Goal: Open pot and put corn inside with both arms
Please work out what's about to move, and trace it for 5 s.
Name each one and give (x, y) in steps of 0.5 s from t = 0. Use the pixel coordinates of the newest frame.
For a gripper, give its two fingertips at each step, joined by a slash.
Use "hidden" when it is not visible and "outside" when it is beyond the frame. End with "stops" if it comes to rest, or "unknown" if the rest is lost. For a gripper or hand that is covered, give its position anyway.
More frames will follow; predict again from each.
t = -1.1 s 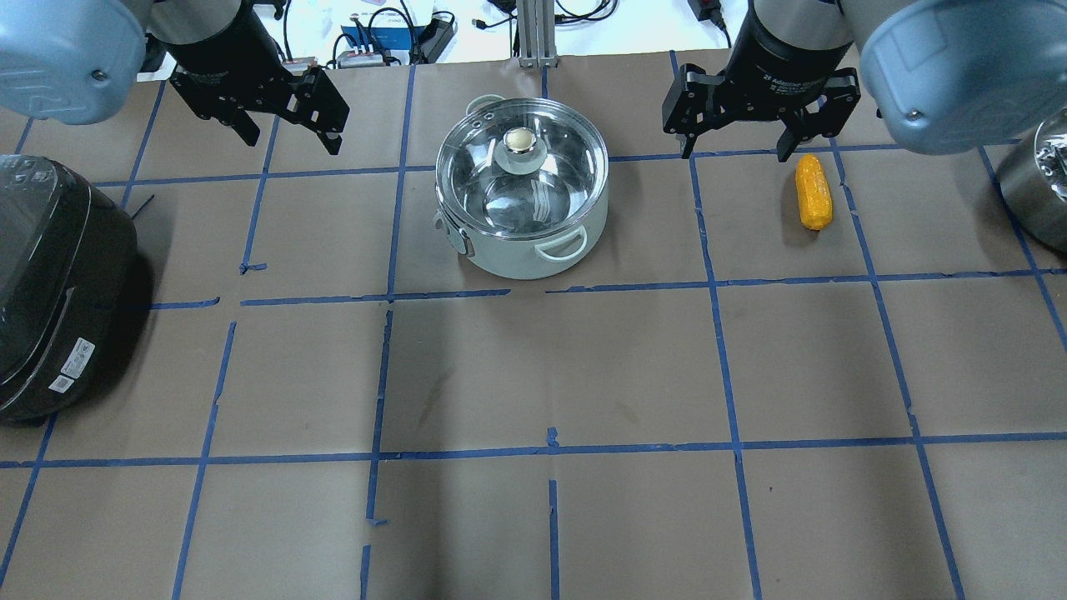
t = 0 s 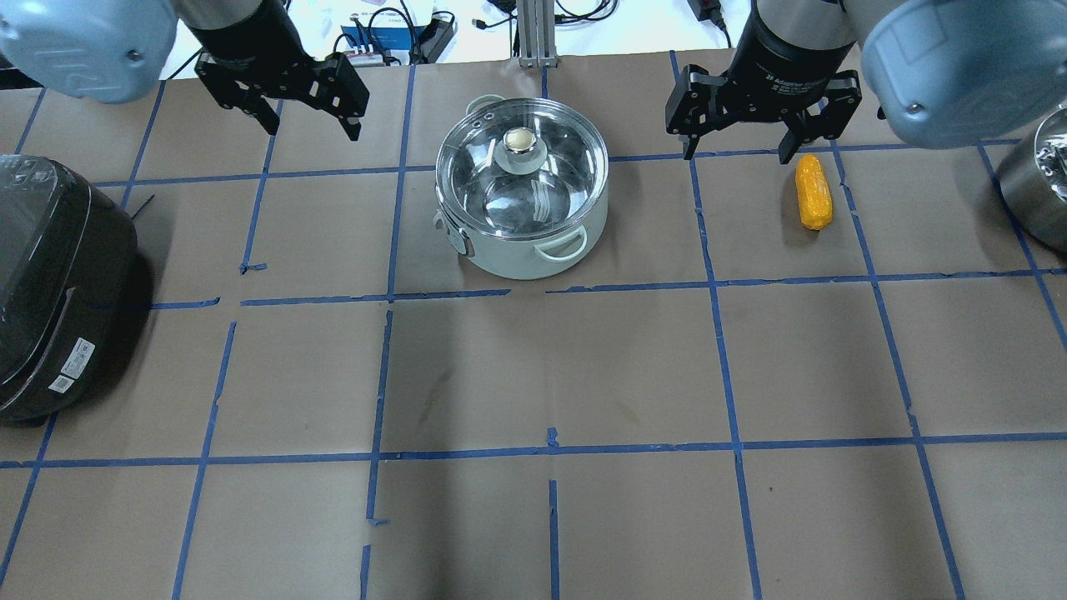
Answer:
glass pot lid: (522, 167) (522, 167) (522, 167) (522, 167) (522, 166) (522, 163) (478, 139) (364, 131) (326, 146) (327, 168) (328, 190)
yellow corn cob: (814, 192) (814, 192) (814, 192) (815, 192) (819, 194) (827, 195) (814, 153) (697, 98) (623, 107) (578, 142) (533, 178)
robot's left gripper: (281, 129)/(355, 134) (428, 120)/(497, 119) (481, 124)/(548, 121) (488, 135)/(552, 132) (495, 143)/(549, 140) (504, 143)/(538, 141) (462, 113)/(500, 110) (330, 95)/(368, 91) (280, 139)/(313, 135) (287, 168)/(317, 164) (301, 177)/(330, 172)
robot's right gripper: (691, 152)/(778, 156) (708, 146)/(787, 148) (812, 130)/(876, 128) (810, 167)/(866, 169) (801, 192)/(852, 195) (811, 198)/(836, 199) (799, 155)/(826, 156) (695, 85)/(724, 85) (529, 125)/(558, 124) (501, 191)/(527, 189) (500, 192)/(537, 187)

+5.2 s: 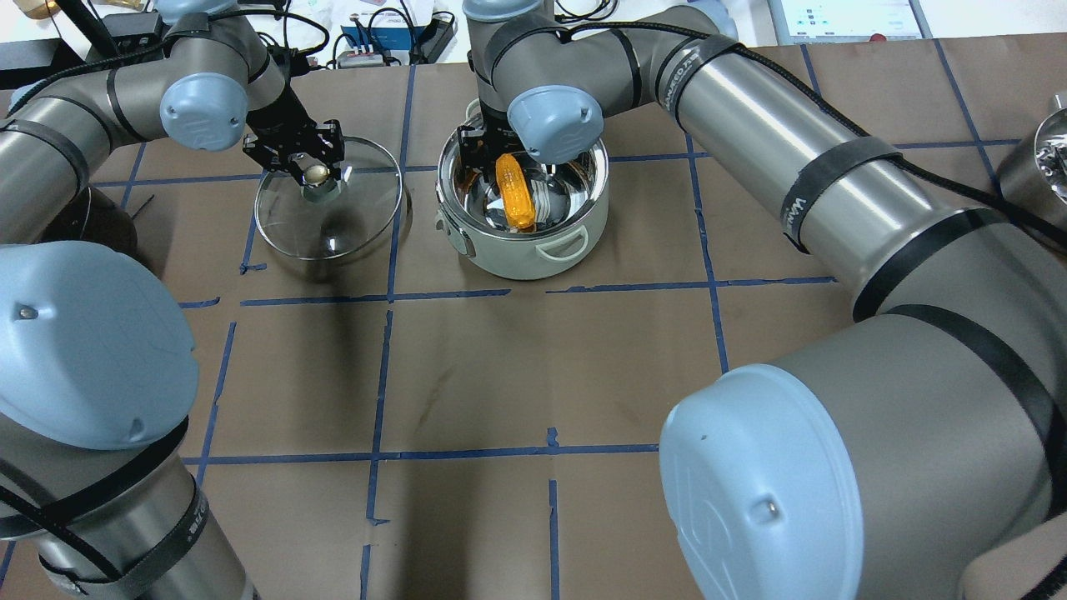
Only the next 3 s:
robot's left gripper: (305, 181)/(336, 175) (280, 175)/(335, 166) (255, 161)/(323, 153) (269, 159)/(347, 158) (260, 150)/(338, 149) (249, 145)/(325, 144) (247, 138)/(324, 138)
robot's right gripper: (492, 175)/(548, 168) (565, 126)/(638, 119) (718, 180)/(804, 173) (733, 184)/(820, 178) (727, 169)/(813, 167) stops

